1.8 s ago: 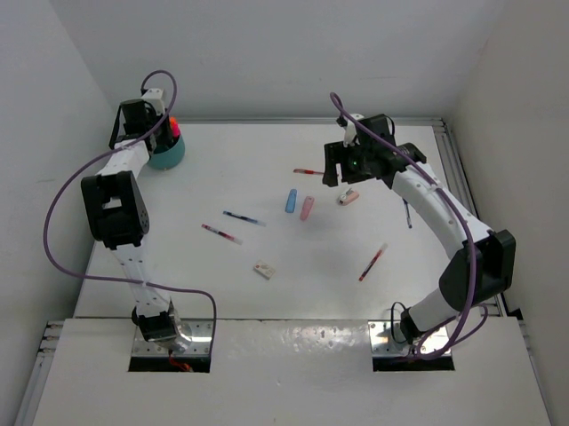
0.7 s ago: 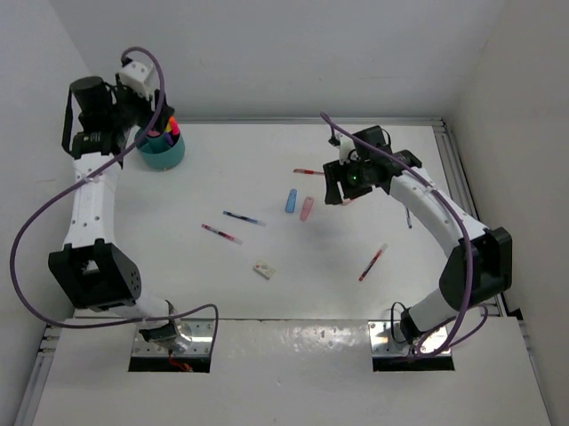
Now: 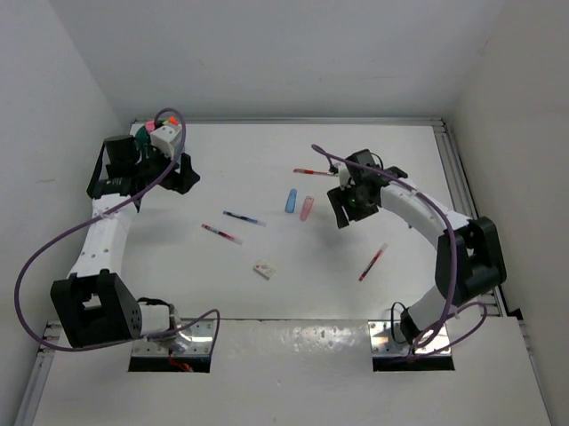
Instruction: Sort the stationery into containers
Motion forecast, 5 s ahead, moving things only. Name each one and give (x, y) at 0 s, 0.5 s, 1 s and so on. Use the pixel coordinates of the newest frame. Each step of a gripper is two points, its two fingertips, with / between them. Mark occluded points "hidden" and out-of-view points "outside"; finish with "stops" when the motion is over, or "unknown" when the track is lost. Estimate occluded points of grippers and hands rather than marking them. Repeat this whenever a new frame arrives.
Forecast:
red gel pen with clear cap: (373, 263) (373, 263) (372, 261) (357, 237) (311, 206) (283, 184) (276, 171) (231, 144) (165, 134) (127, 138) (141, 139)
robot's left gripper: (179, 165)/(198, 176) (164, 160)/(188, 169) (160, 156)/(185, 162) (185, 152)/(205, 158) (241, 160)/(249, 169) (259, 156)/(265, 164) (270, 153)/(271, 155) (235, 128)/(236, 128) (154, 114)/(157, 114) (135, 104)/(137, 105) (141, 113)/(144, 114)
robot's right gripper: (342, 225)/(358, 219) (368, 259)/(386, 263) (371, 264)/(378, 265) (362, 242)/(362, 242) (301, 199)/(301, 199) (281, 184)/(281, 184) (275, 172)/(275, 172) (283, 152)/(299, 142) (382, 157)/(398, 159) (400, 166)/(415, 170) (402, 170)/(416, 175)

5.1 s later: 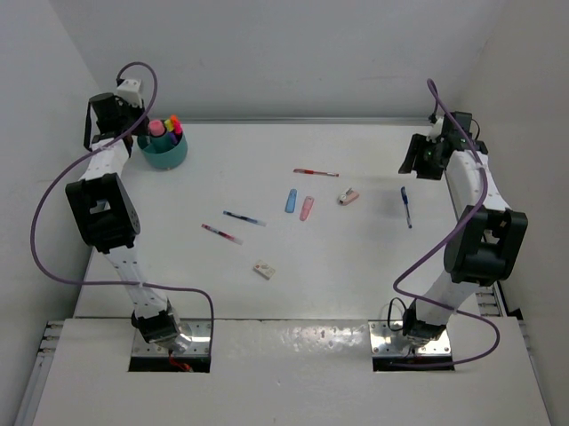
red gel pen with clear cap: (147, 140) (149, 137) (150, 135) (156, 125) (173, 126) (177, 133) (179, 136) (180, 136) (180, 136) (180, 136) hidden
blue ballpoint pen: (406, 207) (406, 207) (406, 207) (406, 207) (406, 207) (406, 207) (406, 207) (406, 207) (405, 206) (378, 194) (301, 158)
robot's left gripper: (144, 118)/(147, 119) (142, 113)/(145, 114) (146, 113)/(149, 113) (149, 102)/(152, 103) (171, 100)/(173, 100) (168, 109)/(173, 110) (152, 81)/(175, 86) (167, 78)/(190, 85) (170, 88)/(193, 95) (196, 107)/(213, 110) (263, 125)/(272, 127)
robot's right gripper: (402, 171)/(416, 175) (403, 171)/(417, 175) (403, 171)/(417, 175) (403, 171)/(418, 175) (402, 173)/(417, 177) (403, 174)/(418, 178) (406, 189)/(415, 190) (403, 209)/(412, 210) (404, 208)/(409, 209) (391, 200)/(391, 200) (299, 156)/(299, 156)

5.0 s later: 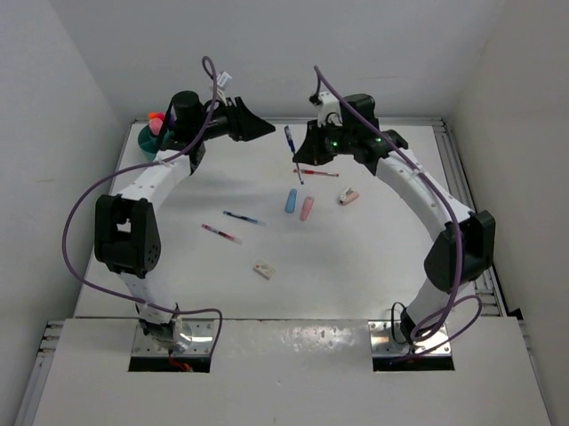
blue ballpoint pen: (294, 154) (287, 151) (222, 103) (172, 121) (175, 129) (175, 130) (175, 130) (175, 130) (175, 130) hidden hidden
red ballpoint pen: (316, 172) (316, 172) (316, 172) (316, 172) (316, 172) (316, 172) (316, 173) (317, 179) (292, 138) (265, 123) (258, 126)
robot's left gripper: (263, 124)/(272, 126) (281, 125)/(287, 127) (228, 84)/(230, 84) (173, 95)/(176, 95) (166, 102)/(180, 106) (166, 102)/(189, 106) (159, 86)/(184, 89) (165, 93)/(188, 95) (196, 105)/(210, 103) (233, 110)/(243, 108) (245, 104)/(248, 103)
robot's right gripper: (296, 157)/(296, 157) (288, 153)/(288, 153) (301, 152)/(313, 150) (328, 161)/(341, 159) (332, 162)/(340, 160) (328, 168)/(332, 163) (327, 175)/(330, 170) (328, 182)/(328, 182) (311, 158)/(311, 158) (273, 137)/(273, 137) (268, 140)/(268, 140)

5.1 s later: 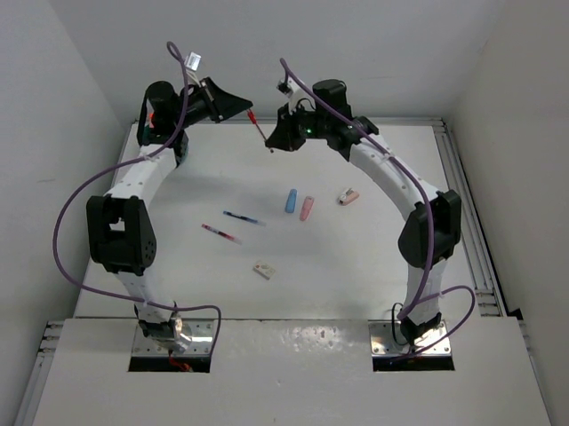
red ballpoint pen: (258, 127) (172, 84) (167, 125) (171, 132) (175, 131) (179, 131) stops
blue gel pen with clear cap: (244, 218) (244, 218) (244, 218) (244, 218) (244, 218) (244, 218) (244, 218) (250, 215) (262, 210) (266, 188) (267, 191)
robot's left gripper: (249, 102)/(249, 102) (168, 61)/(170, 61) (167, 99)/(169, 100) (170, 103)/(172, 104) (163, 112)/(185, 116) (141, 101)/(170, 101) (148, 131)/(177, 129) (146, 130)/(175, 129) (160, 125)/(184, 140) (249, 184)/(248, 214) (278, 191)/(274, 214)
robot's right gripper: (266, 142)/(268, 141) (271, 169)/(286, 158) (280, 178)/(296, 166) (281, 179)/(297, 167) (279, 190)/(289, 179) (253, 226)/(258, 218) (257, 223)/(262, 214) (242, 219)/(244, 215) (256, 214)/(256, 214) (265, 187)/(265, 187) (265, 187)/(265, 187)

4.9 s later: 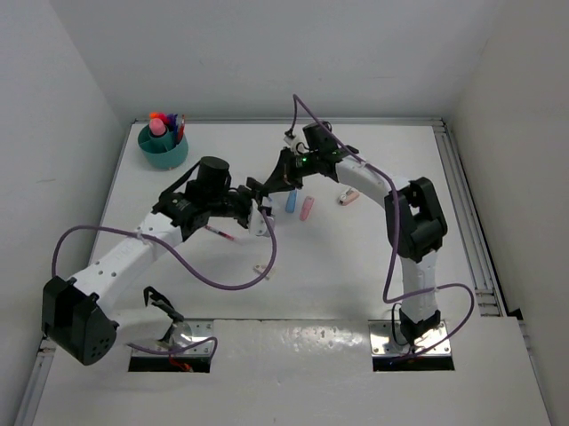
blue gel pen with clear cap: (267, 192) (268, 186) (267, 187) (206, 124) (165, 116) (166, 117) (171, 127) (179, 132) stops
robot's left gripper: (276, 190)/(272, 213) (283, 192)/(278, 210) (287, 192)/(287, 193) (219, 96)/(221, 98) (165, 92)/(168, 93) (165, 87)/(168, 88) (169, 99)/(172, 100) (154, 92)/(172, 96) (80, 66)/(109, 69) (101, 101)/(127, 103) (103, 104)/(128, 107)
robot's right gripper: (264, 189)/(264, 189) (268, 183)/(268, 183) (271, 182)/(271, 182) (360, 123)/(370, 132) (358, 146)/(368, 154) (356, 148)/(366, 156) (340, 153)/(349, 158) (285, 185)/(291, 181) (236, 223)/(241, 217) (224, 233)/(229, 225) (223, 228)/(224, 226)

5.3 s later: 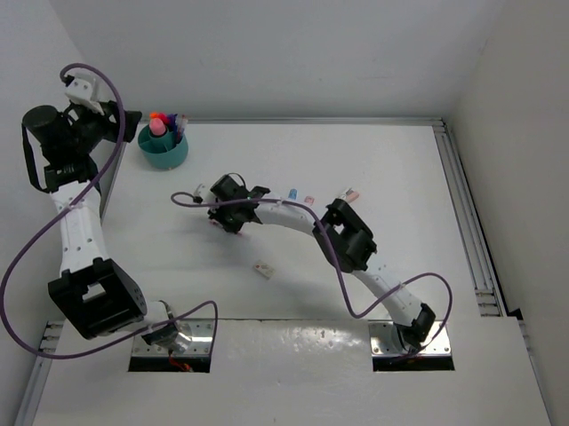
pink-red gel pen with clear cap: (229, 229) (256, 189) (256, 185) (255, 186) (255, 186) hidden hidden (172, 119) (172, 124) (173, 128) (178, 131)
robot's left gripper: (116, 104)/(139, 112) (220, 173)/(223, 198) (266, 195)/(260, 214) (272, 192)/(265, 209) (274, 195)/(272, 199) (250, 147)/(251, 151) (173, 89)/(176, 90) (170, 83)/(173, 84) (172, 96)/(174, 97) (171, 99)/(173, 100) (165, 99)/(181, 104)
robot's right gripper: (230, 226)/(230, 226) (262, 174)/(262, 174) (255, 185)/(255, 185) (256, 181)/(256, 181) (256, 181)/(256, 181) (295, 151)/(308, 161) (320, 153)/(335, 160) (326, 157)/(341, 164) (332, 160)/(347, 167) (332, 163)/(348, 170) (336, 166)/(352, 171)

